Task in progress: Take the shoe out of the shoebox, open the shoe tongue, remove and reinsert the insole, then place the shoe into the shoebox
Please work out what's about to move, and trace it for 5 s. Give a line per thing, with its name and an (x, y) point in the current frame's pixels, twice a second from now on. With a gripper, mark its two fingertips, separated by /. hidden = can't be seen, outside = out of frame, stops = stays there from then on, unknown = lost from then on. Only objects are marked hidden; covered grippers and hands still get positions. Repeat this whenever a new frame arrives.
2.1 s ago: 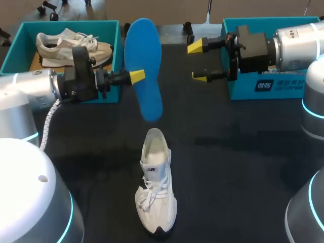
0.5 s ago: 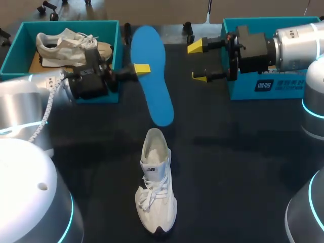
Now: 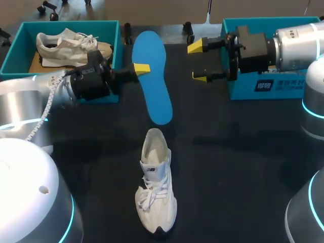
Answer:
robot's right gripper: (188, 52)/(193, 74) (188, 52)/(193, 74) (188, 52)/(193, 74) (185, 56)/(192, 75) (180, 51)/(194, 70) (176, 49)/(197, 65) (168, 45)/(194, 57) (152, 36)/(185, 42) (140, 35)/(176, 33) (129, 41)/(164, 33) (122, 42)/(157, 32)

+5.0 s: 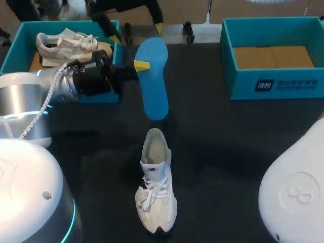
blue and black insole: (153, 77) (153, 77) (153, 77) (153, 77) (153, 77) (153, 77) (153, 77) (153, 76) (150, 71) (146, 63) (142, 58)
robot's left gripper: (150, 67)/(149, 65) (150, 67)/(149, 65) (150, 67)/(149, 65) (150, 67)/(149, 65) (150, 67)/(149, 65) (150, 67)/(149, 65) (150, 67)/(149, 65) (150, 67)/(149, 65) (146, 63)/(146, 62) (140, 59)/(140, 59) (140, 58)/(139, 58)
robot's right gripper: (122, 42)/(157, 32) (141, 41)/(177, 37) (144, 39)/(180, 43) (145, 51)/(179, 60) (156, 51)/(185, 67) (166, 59)/(190, 78) (167, 66)/(183, 87) (175, 67)/(183, 89) stops

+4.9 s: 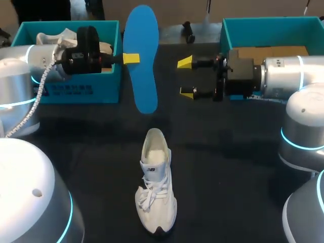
blue and black insole: (142, 57) (144, 61) (144, 59) (139, 58) (140, 65) (138, 69) (135, 76) (138, 78) (140, 77) (141, 77) (148, 77)
robot's left gripper: (140, 58)/(139, 58) (141, 66)/(141, 66) (140, 66)/(140, 68) (136, 64)/(135, 65) (137, 66)/(137, 68) (136, 67)/(136, 69) (131, 71)/(131, 73) (135, 75)/(135, 77) (137, 73)/(137, 75) (137, 73)/(137, 75) (146, 75)/(146, 77)
robot's right gripper: (178, 66)/(180, 89) (178, 67)/(180, 89) (178, 66)/(180, 89) (177, 66)/(180, 89) (178, 66)/(180, 89) (178, 66)/(180, 89) (178, 66)/(180, 89) (178, 66)/(180, 89) (174, 69)/(177, 91) (163, 69)/(167, 92) (152, 74)/(157, 94)

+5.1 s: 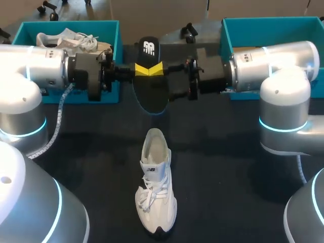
blue and black insole: (150, 77) (152, 78) (153, 78) (155, 78) (157, 81) (160, 84) (163, 84) (169, 82) (175, 80) (173, 81) (168, 86)
robot's left gripper: (148, 74)/(148, 75) (150, 73)/(150, 74) (150, 74)/(150, 76) (152, 74)/(152, 75) (153, 75)/(152, 76) (149, 72)/(147, 82) (141, 68)/(134, 87) (134, 79)/(126, 106) (134, 82)/(124, 113) (131, 103)/(123, 132) (126, 110)/(119, 138)
robot's right gripper: (149, 74)/(155, 94) (153, 79)/(157, 95) (157, 81)/(159, 90) (156, 84)/(158, 91) (155, 86)/(156, 88) (158, 89)/(159, 90) (163, 92)/(163, 93) (171, 90)/(171, 90) (175, 92)/(175, 93) (175, 92)/(175, 92) (171, 99)/(171, 99)

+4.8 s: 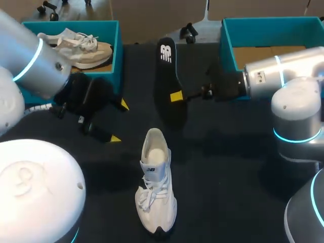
blue and black insole: (169, 86) (165, 86) (160, 87) (157, 90) (154, 92) (152, 94) (152, 96) (154, 99) (158, 104) (159, 107) (158, 108)
robot's left gripper: (125, 112)/(118, 140) (129, 121)/(123, 148) (128, 128)/(125, 154) (124, 133)/(122, 159) (123, 138)/(121, 163) (127, 141)/(124, 166) (128, 143)/(126, 169) (128, 145)/(126, 170) (127, 144)/(125, 170) (130, 145)/(128, 170) (132, 144)/(129, 169)
robot's right gripper: (171, 99)/(172, 99) (169, 99)/(170, 99) (162, 101)/(162, 101) (160, 103)/(160, 103) (155, 108)/(155, 108) (153, 109)/(154, 109) (152, 113)/(152, 113) (153, 116)/(154, 116) (157, 120)/(158, 120) (157, 123)/(157, 123) (156, 125)/(156, 125)

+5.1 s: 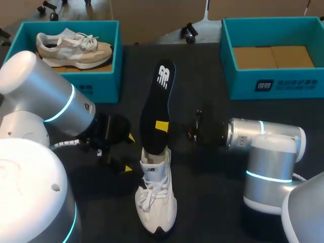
blue and black insole: (157, 108) (155, 107) (157, 112) (159, 120) (159, 126) (158, 132) (157, 136) (154, 135) (154, 134) stops
robot's right gripper: (156, 125)/(156, 125) (154, 123)/(154, 123) (156, 128)/(156, 128) (157, 134)/(158, 134) (153, 142)/(153, 141) (157, 149)/(157, 149) (156, 156)/(157, 156) (152, 155)/(153, 153) (151, 149)/(152, 146) (150, 141)/(151, 138) (149, 134)/(150, 131)

